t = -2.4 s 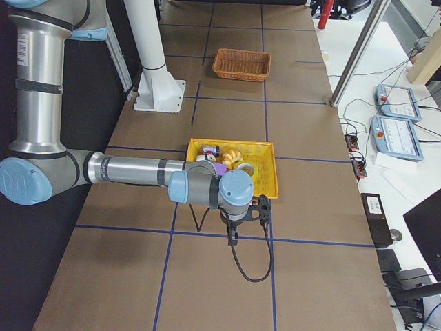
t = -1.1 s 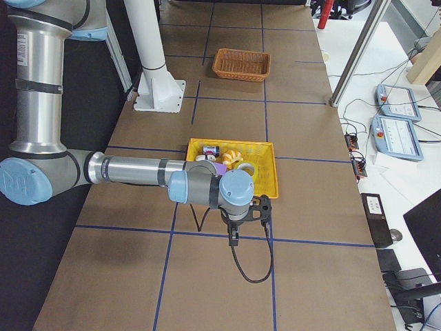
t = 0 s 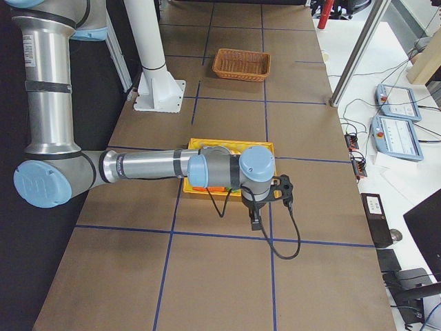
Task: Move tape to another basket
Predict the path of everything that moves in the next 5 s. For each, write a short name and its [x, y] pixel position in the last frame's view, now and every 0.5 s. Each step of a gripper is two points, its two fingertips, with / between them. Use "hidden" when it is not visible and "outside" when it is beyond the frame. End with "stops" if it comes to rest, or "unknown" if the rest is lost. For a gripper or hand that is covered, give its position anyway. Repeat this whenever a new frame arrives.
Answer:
yellow tape roll: hidden hidden [245, 172] [245, 172] [245, 172] [245, 172] [245, 172] [250, 161] [256, 145] [262, 130] [257, 107]
robot's left gripper: outside/[247, 1] outside/[247, 1] outside/[247, 1] outside/[247, 1] outside/[247, 1] outside/[247, 1] outside/[247, 1] outside/[247, 1] outside/[247, 1] outside/[251, 5] [256, 15]/[254, 18]
robot's right gripper: [251, 200]/[254, 225] [263, 171]/[267, 193] [258, 161]/[260, 181] [251, 163]/[251, 181] [247, 166]/[247, 183] [245, 171]/[245, 188] [245, 175]/[245, 188] [245, 178]/[246, 182] [255, 164]/[255, 168] [262, 133]/[262, 137] [256, 112]/[256, 116]

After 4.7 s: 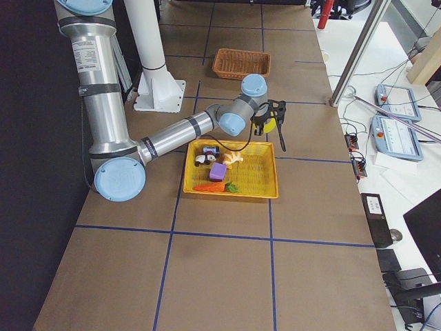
yellow tape roll: [265, 124] [253, 97] [241, 70] [228, 45] [213, 36] [209, 35] [209, 34] [210, 34] [210, 34] [210, 34] [214, 32]
robot's left gripper: [255, 5]/[252, 9] [256, 21]/[255, 22] [252, 27]/[255, 21] [237, 28]/[243, 16] [226, 27]/[234, 13] [221, 29]/[230, 14] [215, 32]/[223, 18] [208, 33]/[217, 18] [207, 33]/[215, 19] [207, 32]/[214, 20] [209, 29]/[211, 26]
robot's right gripper: [261, 125]/[261, 129] [253, 104]/[252, 108] [239, 74]/[238, 78] [229, 55]/[228, 58] [213, 46]/[213, 49] [207, 43]/[207, 46] [209, 42]/[209, 45] [210, 42]/[209, 46] [210, 43]/[209, 46] [210, 42]/[209, 46] [210, 36]/[207, 53]

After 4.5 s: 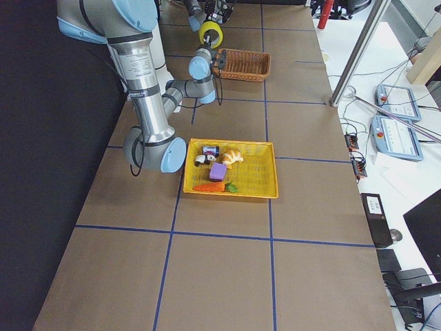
yellow tape roll: [210, 34] [214, 31] [218, 28] [223, 27] [229, 36] [235, 44] [241, 53] [240, 57] [238, 61] [237, 65] [237, 66]
robot's left gripper: [207, 32]/[214, 20] [209, 29]/[211, 26] [210, 26]/[212, 23] [227, 23]/[228, 20] [236, 32]/[237, 30] [240, 42]/[240, 41] [241, 56]/[240, 56] [235, 63]/[234, 65] [240, 56]/[237, 62] [251, 35]/[247, 43] [257, 13]/[254, 19]
robot's right gripper: [210, 42]/[209, 46] [210, 36]/[207, 53] [210, 36]/[207, 53] [219, 39]/[216, 58] [243, 52]/[241, 72] [256, 82]/[256, 100] [255, 128]/[261, 144] [252, 157]/[260, 175] [251, 182]/[258, 204] [243, 198]/[248, 221] [240, 205]/[243, 228]

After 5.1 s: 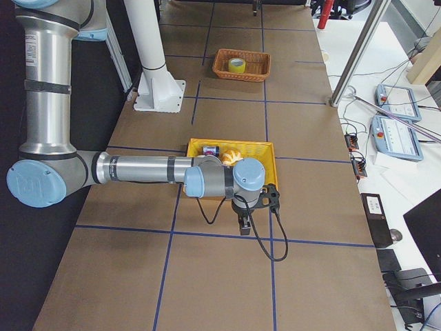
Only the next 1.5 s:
robot's left gripper: [258, 9]/[255, 15] outside outside outside

